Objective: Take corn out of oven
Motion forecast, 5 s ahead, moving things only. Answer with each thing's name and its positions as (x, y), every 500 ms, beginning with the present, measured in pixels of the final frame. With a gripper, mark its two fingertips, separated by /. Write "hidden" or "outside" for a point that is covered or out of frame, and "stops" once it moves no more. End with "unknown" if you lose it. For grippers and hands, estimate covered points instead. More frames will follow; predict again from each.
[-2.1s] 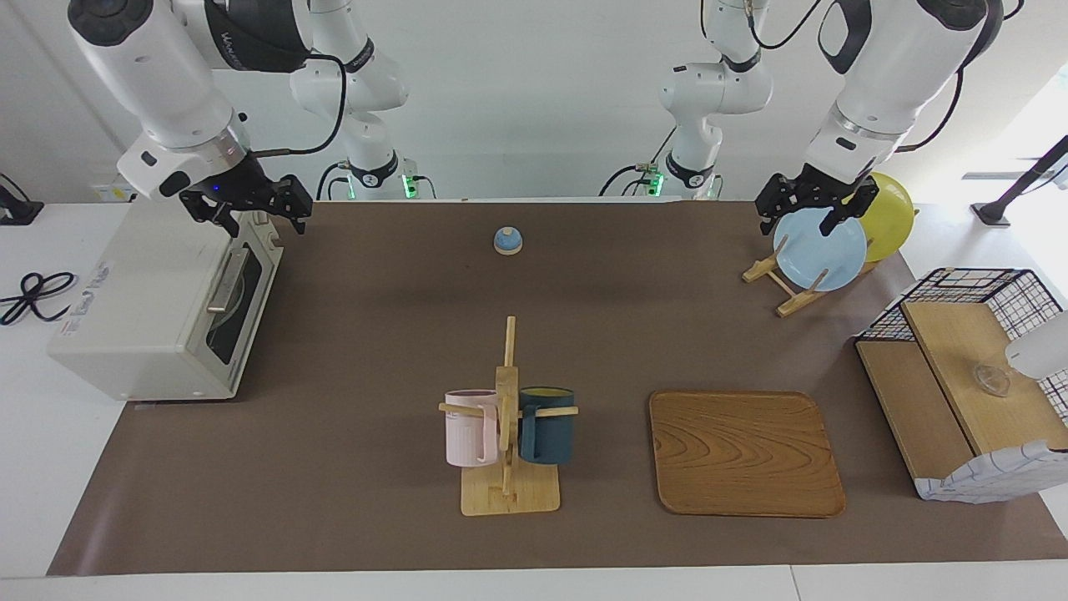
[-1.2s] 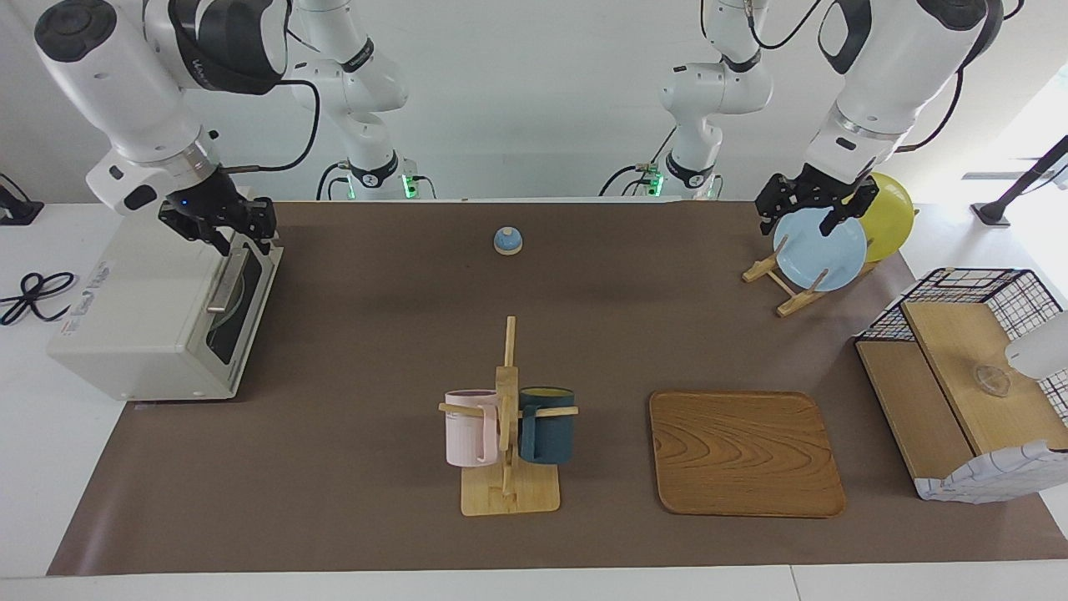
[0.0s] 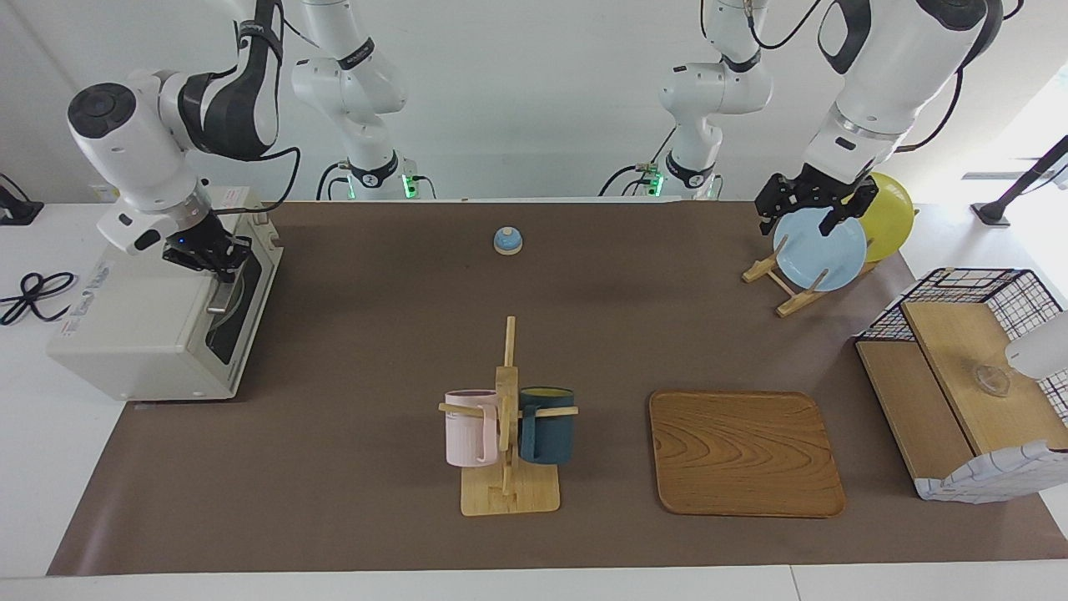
oven door with glass window: (239, 307) (239, 307) (250, 307) (264, 310) (278, 318) (291, 326) stops
yellow corn cob: hidden hidden (212, 296) (213, 296) (223, 296) (236, 296) stops
robot's right gripper: (228, 278)/(228, 278) (232, 279)/(233, 279) (260, 284)/(260, 284) (302, 302)/(303, 302) (327, 327)/(327, 327) (339, 341)/(339, 341) (350, 342)/(351, 342) (338, 319)/(343, 318) (284, 297)/(294, 297) stops

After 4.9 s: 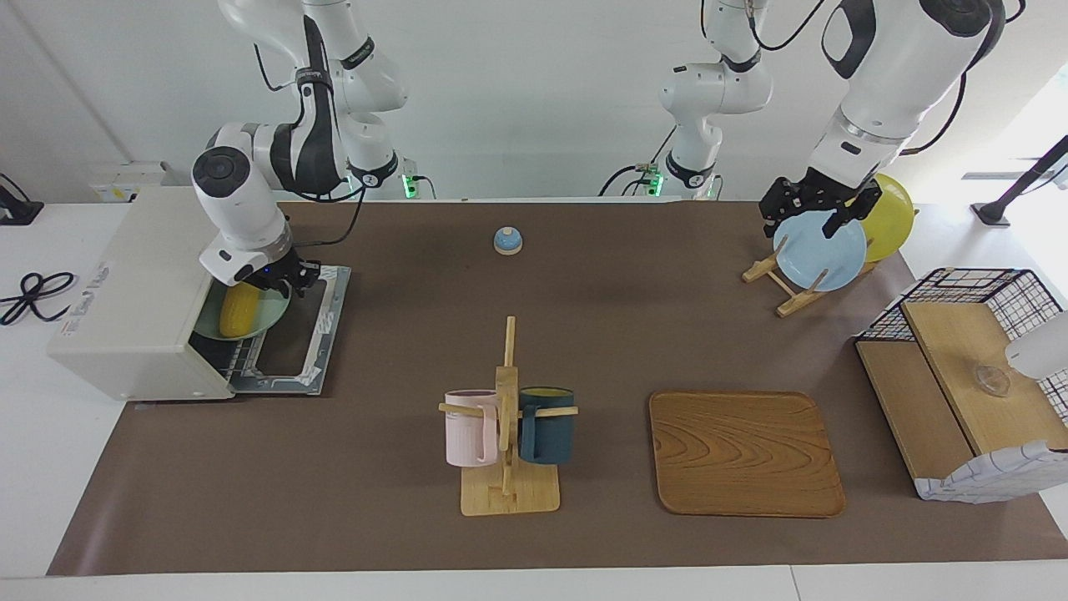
light green plate: (239, 300) (234, 300) (236, 300) (272, 294) (371, 276) (465, 290) (504, 313) (511, 311) stops
yellow corn cob: (242, 299) (235, 299) (241, 297) (274, 293) (358, 274) (452, 288) (492, 311) (501, 308) stops
robot's left gripper: (772, 234)/(827, 233) (772, 234)/(827, 233) (772, 234)/(827, 233) (772, 234)/(827, 233) (774, 235)/(829, 234) (780, 236)/(835, 234) (781, 243)/(834, 241) (782, 247)/(835, 245) (773, 253)/(826, 252) (711, 265)/(762, 271) (605, 284)/(654, 289)
robot's right gripper: (286, 295)/(300, 295) (273, 293)/(287, 292) (284, 294)/(287, 294) (321, 277)/(323, 276) (422, 257)/(423, 256) (522, 288)/(523, 288) (549, 310)/(550, 310) (556, 310)/(562, 310) (498, 291)/(522, 293) (366, 250)/(404, 250) (289, 232)/(348, 232)

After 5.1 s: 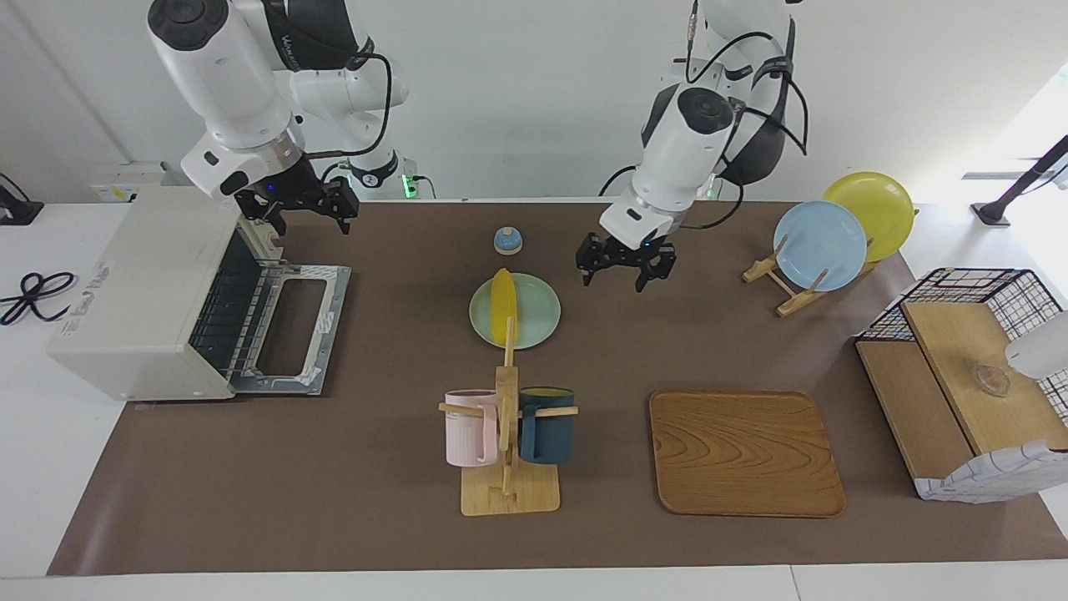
oven door with glass window: (294, 329) (294, 329) (294, 329) (294, 329) (294, 329) (294, 329) (292, 327) (274, 314) (251, 307) (241, 307) (239, 307)
yellow corn cob: (504, 307) (504, 307) (504, 307) (505, 307) (508, 309) (510, 309) (596, 321) (668, 355) (709, 409) (722, 430) (723, 451)
robot's left gripper: (590, 285)/(638, 291) (515, 301)/(561, 306) (490, 318)/(534, 321) (489, 320)/(532, 323) (494, 321)/(519, 322) (501, 322)/(525, 322) (583, 331)/(609, 329) (656, 365)/(683, 362) (707, 432)/(734, 427) (713, 453)/(740, 450) (714, 475)/(741, 473)
robot's right gripper: (286, 231)/(345, 231) (282, 229)/(341, 226) (313, 257)/(366, 253) (359, 290)/(371, 288) (371, 301)/(371, 301) (351, 301)/(352, 301) (348, 299)/(348, 299) (316, 279)/(317, 279) (264, 259)/(264, 259) (243, 255)/(243, 255) (229, 249)/(229, 249)

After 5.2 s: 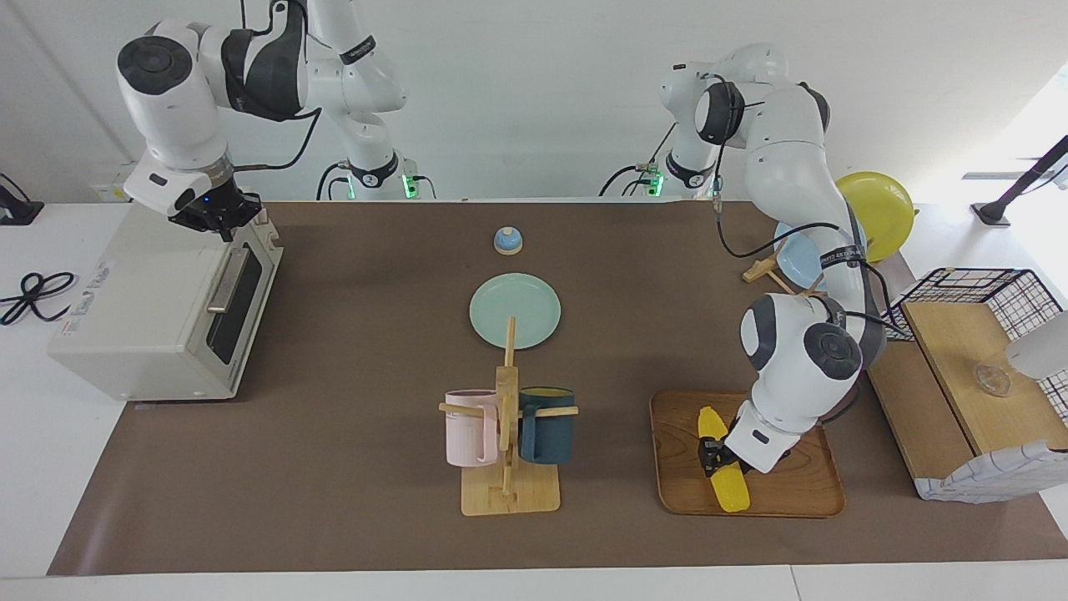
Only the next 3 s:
robot's left gripper: (713, 474)/(741, 474) (713, 471)/(758, 470) (730, 449)/(781, 448) (780, 375)/(836, 371) (789, 280)/(846, 276) (783, 220)/(837, 216) (766, 220)/(821, 217)
robot's right gripper: (226, 238)/(226, 238) (291, 240)/(292, 240) (294, 239)/(302, 239) (260, 242)/(311, 238) (248, 246)/(308, 242) stops

